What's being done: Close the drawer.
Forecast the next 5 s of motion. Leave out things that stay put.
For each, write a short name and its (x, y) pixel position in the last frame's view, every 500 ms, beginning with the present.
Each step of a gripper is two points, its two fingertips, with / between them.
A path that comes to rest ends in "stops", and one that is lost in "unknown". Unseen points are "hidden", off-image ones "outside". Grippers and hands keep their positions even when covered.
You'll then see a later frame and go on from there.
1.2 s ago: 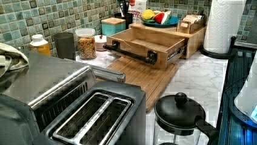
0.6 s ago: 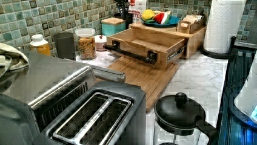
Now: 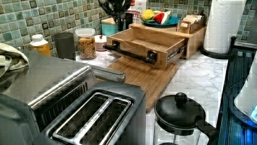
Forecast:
wooden drawer with black handle: (147, 46) (147, 46) (147, 46) (147, 46) (147, 46) (147, 46) (150, 45) (157, 41) (165, 37) (167, 36) (167, 36)
black robot gripper: (119, 31)/(121, 31) (117, 48)/(119, 48) (118, 51)/(120, 51) (119, 54)/(121, 55) (120, 57)/(123, 57) (122, 58)/(124, 58) (125, 57)/(127, 57) (134, 52)/(136, 52) (144, 46)/(147, 46) (148, 44)/(150, 44) (148, 44)/(150, 44)

